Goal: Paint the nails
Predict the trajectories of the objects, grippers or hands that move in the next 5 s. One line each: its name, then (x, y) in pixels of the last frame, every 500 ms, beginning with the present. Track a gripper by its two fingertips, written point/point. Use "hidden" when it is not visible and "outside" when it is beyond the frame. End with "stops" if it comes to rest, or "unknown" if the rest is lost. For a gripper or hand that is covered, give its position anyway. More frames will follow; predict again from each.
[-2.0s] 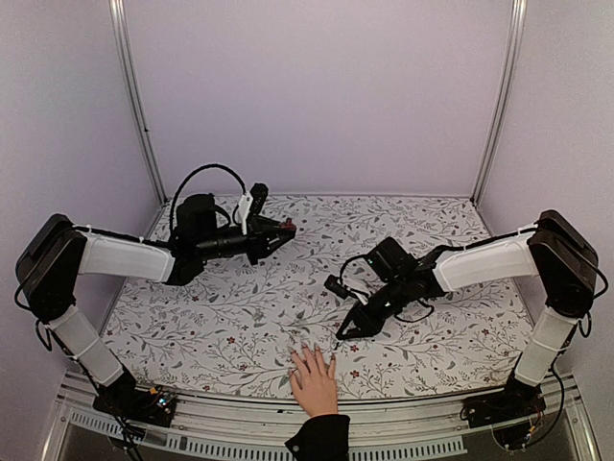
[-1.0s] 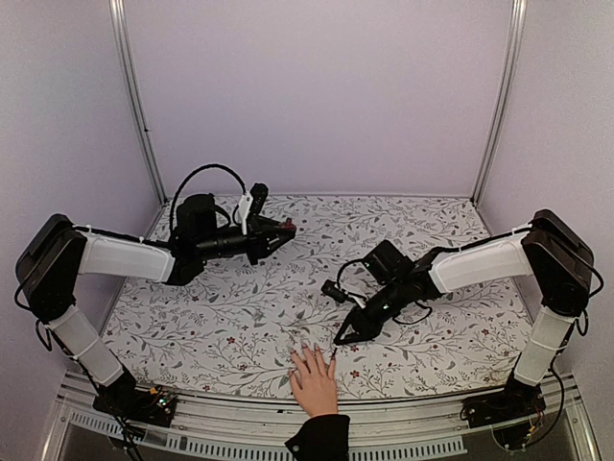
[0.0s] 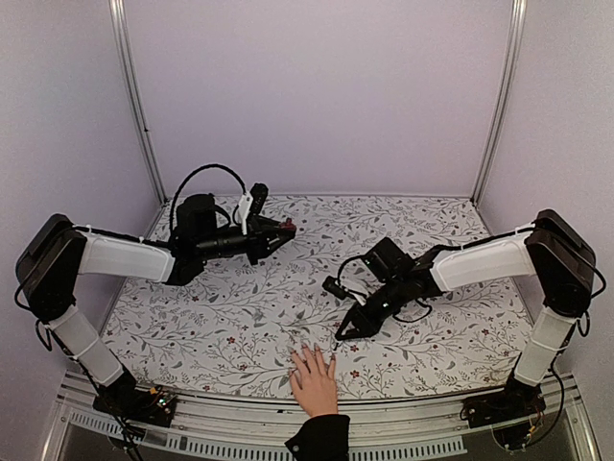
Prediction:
red nail polish bottle: (288, 228) (291, 230) (294, 242) (298, 267) (306, 283) (311, 286) (315, 289) stops
white nail polish brush cap: (341, 337) (342, 306) (342, 273) (337, 255) (333, 260) (331, 263) (329, 265) (328, 267) (327, 270) (327, 272) (325, 277)
robot's left gripper: (289, 229)/(292, 233) (292, 228)/(294, 233) (299, 242)/(300, 249) (304, 269)/(304, 277) (314, 283)/(313, 291) (320, 287)/(319, 295) (321, 292)/(320, 299) stops
robot's right gripper: (338, 336)/(340, 333) (339, 306)/(341, 303) (340, 269)/(342, 265) (337, 246)/(338, 242) (332, 262)/(333, 256) (330, 265)/(330, 259) (328, 268)/(329, 262) (328, 270)/(329, 264) (326, 274)/(327, 268) (325, 277)/(326, 272) (323, 284)/(324, 278)

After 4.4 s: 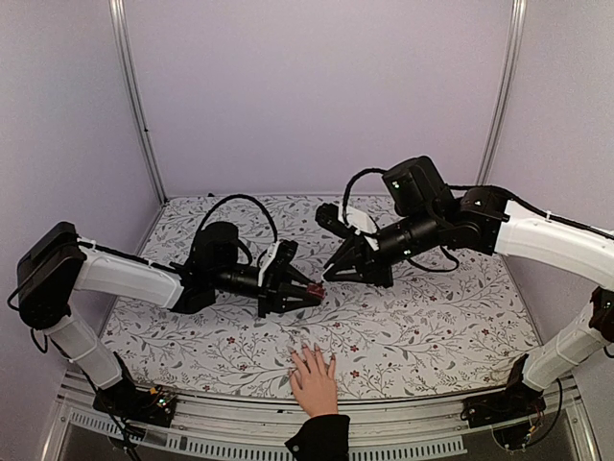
red nail polish bottle: (316, 291) (316, 292) (316, 294) (317, 292) (315, 286) (311, 291) (308, 296) (308, 294) (310, 284) (309, 259) (307, 235)
white nail polish brush cap: (327, 272) (325, 276) (324, 280) (323, 280) (321, 274) (315, 279) (310, 284) (310, 281) (310, 271) (309, 244) (307, 220)
robot's left gripper: (321, 293)/(320, 301) (323, 293)/(321, 301) (324, 295)/(322, 303) (324, 291)/(323, 298) (324, 284)/(322, 292) (318, 291)/(315, 300) (316, 295)/(311, 304) (318, 292)/(312, 301) (319, 284)/(315, 293) (316, 256)/(316, 263) (311, 230)/(315, 235)
robot's right gripper: (326, 276)/(327, 270) (323, 283)/(324, 278) (320, 288)/(321, 282) (318, 288)/(320, 278) (320, 294)/(324, 265) (317, 281)/(316, 249) (319, 288)/(312, 262) (311, 285)/(308, 274) (310, 277)/(308, 271) (306, 248)/(307, 242) (302, 219)/(306, 215)

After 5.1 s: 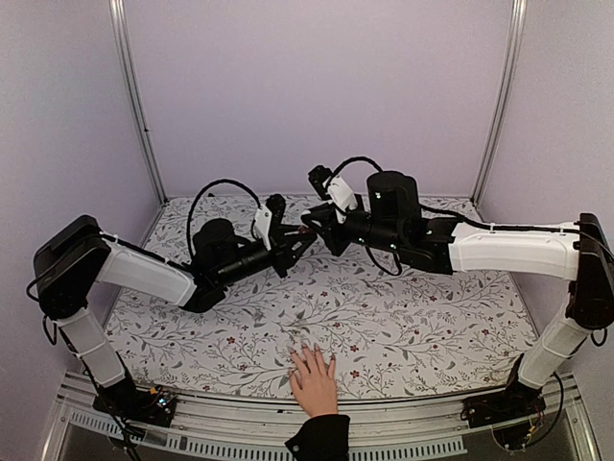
red nail polish bottle: (307, 232) (309, 229) (311, 228) (317, 248) (317, 262) (320, 270) (320, 267) (319, 255) (318, 247) (318, 254) (318, 262)
white nail polish brush cap: (307, 218) (309, 214) (311, 214) (316, 234) (316, 249) (319, 257) (319, 254) (319, 241) (319, 233) (319, 241) (319, 249)
robot's left gripper: (311, 230)/(315, 235) (311, 228)/(316, 233) (315, 225)/(318, 231) (324, 247)/(322, 256) (324, 263)/(320, 271) (327, 270)/(322, 278) (327, 267)/(323, 275) (326, 255)/(325, 262) (324, 238)/(325, 245) (323, 237)/(324, 244) (323, 256)/(321, 264)
robot's right gripper: (303, 220)/(307, 216) (303, 217)/(309, 212) (303, 226)/(319, 206) (312, 261)/(314, 233) (317, 269)/(314, 243) (317, 260)/(316, 250) (316, 256)/(315, 249) (313, 243)/(313, 237) (316, 226)/(318, 221) (317, 234)/(324, 223) (328, 248)/(334, 224)

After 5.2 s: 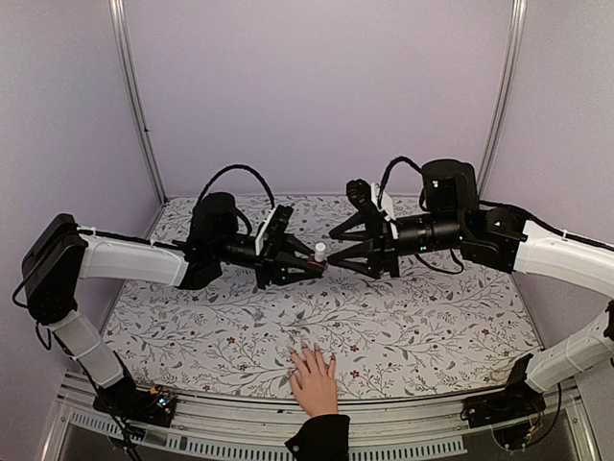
red nail polish bottle: (318, 264) (319, 275) (320, 271) (321, 264) (321, 255) (320, 239) (322, 232) (325, 229) (328, 239) (325, 257) (323, 266)
white nail polish brush cap: (319, 252) (324, 263) (324, 259) (323, 251) (322, 241) (321, 224) (323, 217) (327, 214) (331, 225) (328, 244) (326, 254)
robot's left gripper: (324, 265)/(321, 273) (329, 280)/(325, 287) (330, 280)/(326, 287) (329, 274)/(325, 282) (328, 254)/(327, 262) (324, 237)/(325, 244) (327, 228)/(331, 234) (328, 224)/(333, 230) (330, 229)/(333, 236) (331, 261)/(330, 269) (330, 268)/(328, 277)
robot's right gripper: (329, 260)/(331, 235) (320, 273)/(318, 249) (318, 270)/(318, 261) (316, 263)/(316, 256) (314, 242)/(316, 236) (313, 225)/(316, 220) (317, 215)/(321, 211) (317, 217)/(326, 209) (319, 236)/(330, 215) (328, 263)/(329, 241) (327, 268)/(327, 250)

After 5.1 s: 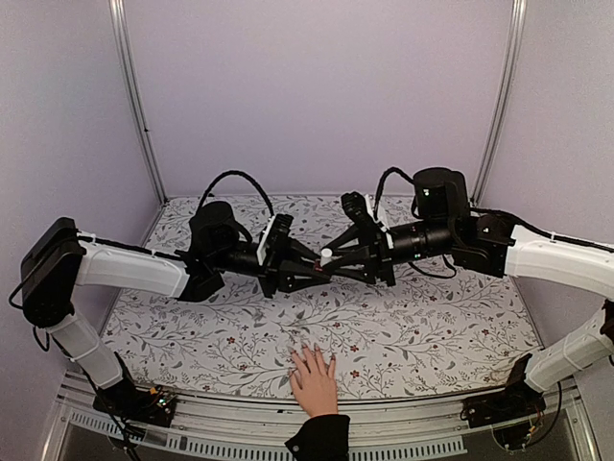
red nail polish bottle: (322, 269) (322, 260) (322, 243) (321, 238) (321, 246) (321, 262) (321, 274) (321, 266) (321, 259) (320, 247) (319, 236)
white nail polish brush cap: (326, 256) (326, 247) (326, 229) (325, 224) (325, 233) (326, 249) (326, 262) (326, 254) (325, 246) (324, 232) (323, 221)
robot's left gripper: (331, 267)/(328, 276) (330, 258)/(329, 267) (328, 239)/(329, 247) (326, 234)/(329, 240) (328, 243)/(329, 250) (329, 268)/(326, 275) (330, 279)/(326, 286) (331, 277)/(328, 284) (327, 259)/(326, 266) (324, 242)/(326, 249) (322, 232)/(326, 238)
robot's right gripper: (325, 268)/(325, 251) (324, 258)/(324, 251) (323, 239)/(325, 233) (321, 232)/(325, 227) (319, 240)/(329, 226) (327, 263)/(331, 238) (324, 276)/(322, 259) (323, 267)/(322, 261) (320, 251)/(321, 245) (318, 234)/(320, 229) (315, 221)/(318, 218)

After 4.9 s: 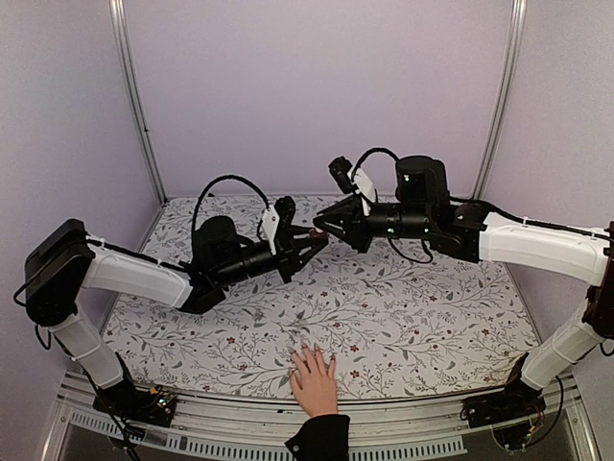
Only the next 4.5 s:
red nail polish bottle: (319, 237) (322, 232) (323, 229) (327, 231) (331, 254) (332, 268) (333, 270) (333, 262) (332, 249) (329, 238)
white nail polish brush cap: (322, 222) (325, 217) (327, 215) (332, 218) (336, 243) (337, 256) (338, 256) (336, 248) (335, 235) (331, 223)
robot's left gripper: (322, 233)/(326, 239) (324, 226)/(330, 231) (325, 227)/(331, 232) (327, 221)/(332, 228) (339, 255)/(338, 264) (342, 273)/(338, 281) (342, 272)/(338, 280) (341, 262)/(339, 270) (339, 246)/(339, 254) (333, 234)/(336, 240)
robot's right gripper: (315, 223)/(318, 219) (319, 216)/(323, 212) (319, 217)/(325, 212) (321, 239)/(335, 215) (334, 259)/(336, 229) (331, 265)/(329, 245) (328, 263)/(327, 256) (327, 253)/(328, 247) (326, 237)/(328, 232) (323, 224)/(326, 220)

